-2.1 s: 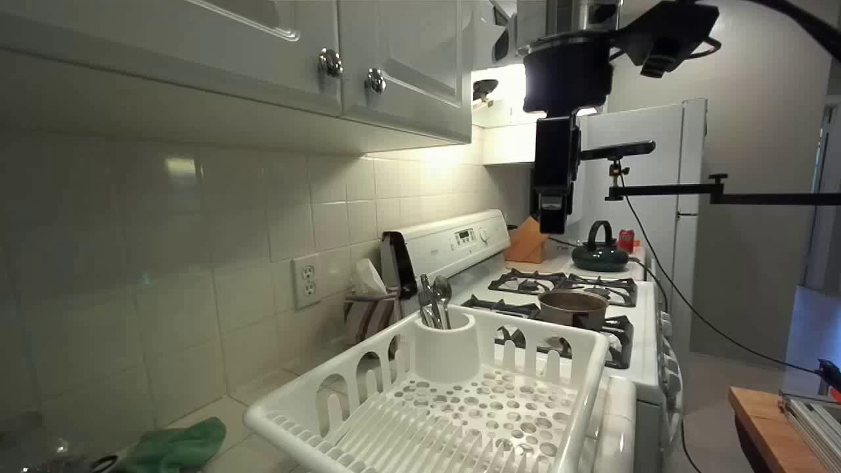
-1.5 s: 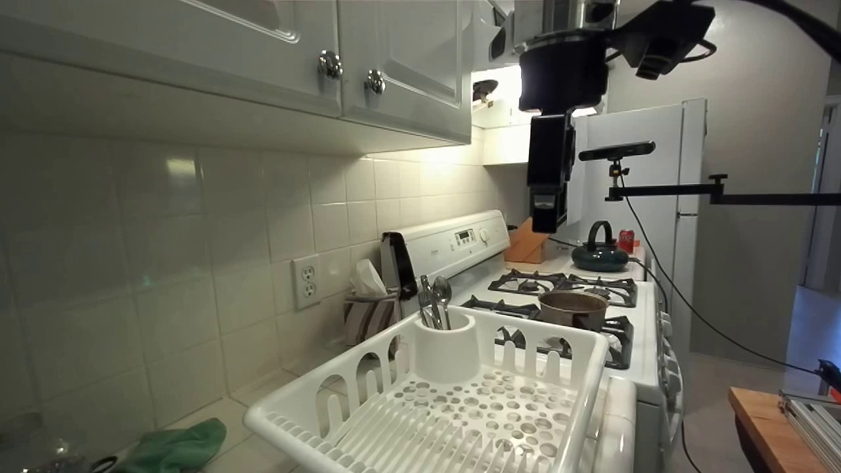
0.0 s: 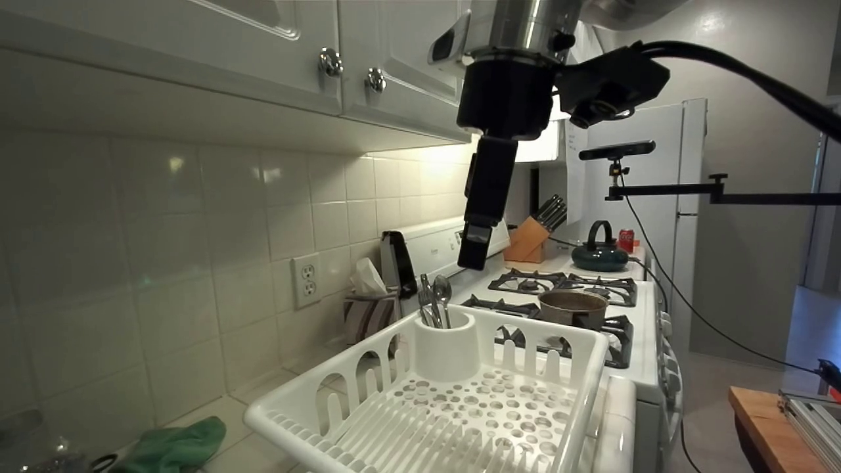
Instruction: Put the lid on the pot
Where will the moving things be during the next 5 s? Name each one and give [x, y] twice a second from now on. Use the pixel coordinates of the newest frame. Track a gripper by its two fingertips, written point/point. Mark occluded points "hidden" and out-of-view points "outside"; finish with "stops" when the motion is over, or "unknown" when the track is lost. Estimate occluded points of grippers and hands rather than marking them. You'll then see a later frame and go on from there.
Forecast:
gripper: [470, 246]/[469, 267] [470, 246]/[468, 267] [441, 265]/[441, 291] [389, 305]/[390, 343] [338, 324]/[334, 371] [322, 348]/[322, 407] [325, 371]/[336, 445] [319, 406]/outside [319, 407]/outside [307, 445]/outside outside

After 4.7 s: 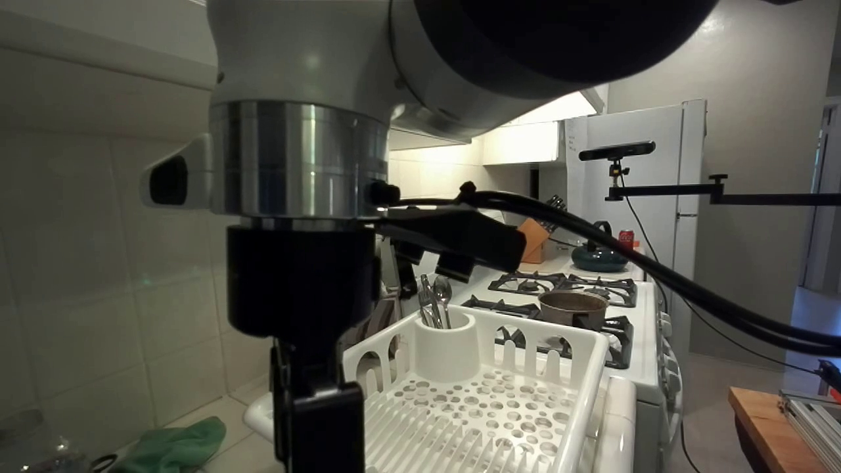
gripper: [299, 455]/outside outside outside outside outside outside outside outside outside outside outside

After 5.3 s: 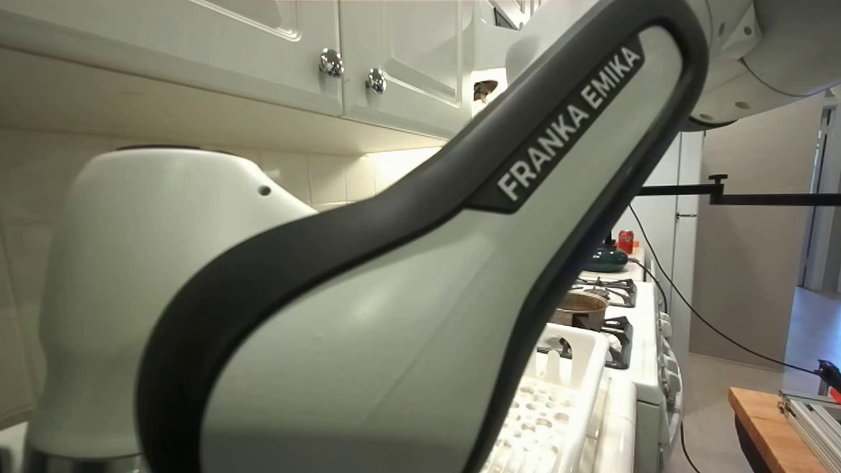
gripper: outside outside outside outside outside outside outside outside outside [135, 459]/outside [233, 401]/[216, 429]

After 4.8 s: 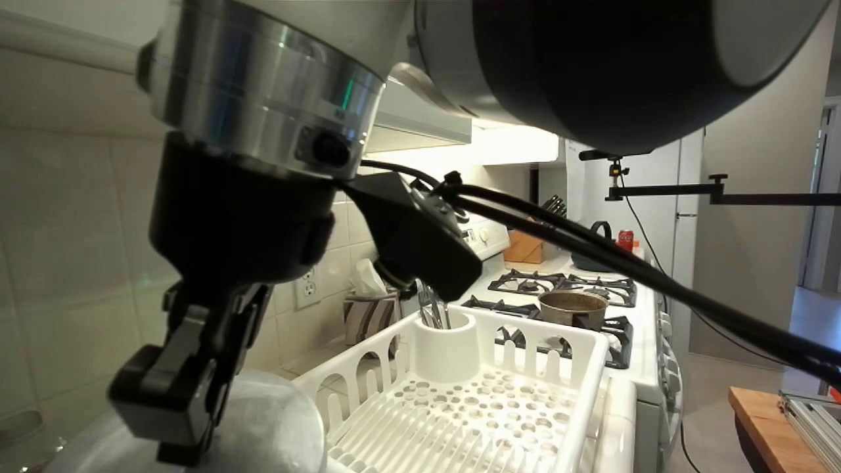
silver metal pot lid: [181, 462] [265, 420] [321, 397] [333, 394] [348, 367] [381, 344] [417, 334] [448, 327] [479, 322] [504, 315] [520, 303]
gripper: [200, 422]/[181, 454] [274, 370]/[260, 393] [339, 344]/[329, 362] [341, 346]/[330, 364] [353, 329]/[343, 342] [382, 313]/[371, 323] [416, 306]/[404, 313] [469, 307]/[456, 312] [499, 305]/[486, 308] [506, 297]/[493, 298] [529, 285]/[515, 285]

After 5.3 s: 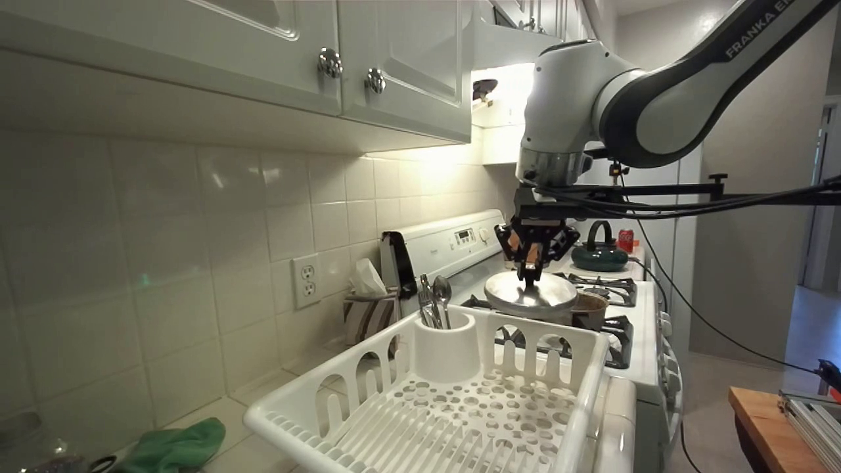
silver metal pot lid: [531, 294] [531, 294] [534, 283] [544, 279] [554, 277] [563, 276] [563, 283] [562, 285] [565, 286] [568, 289] [572, 292]
gripper: [534, 278]/[521, 278] [534, 278]/[521, 278] [538, 269]/[525, 269] [547, 263]/[535, 262] [557, 265]/[545, 263] [568, 265]/[558, 262] [568, 273]/[558, 269] [567, 274]/[557, 271] [569, 277]/[560, 274] [568, 280]/[559, 277] [577, 282]/[568, 280]

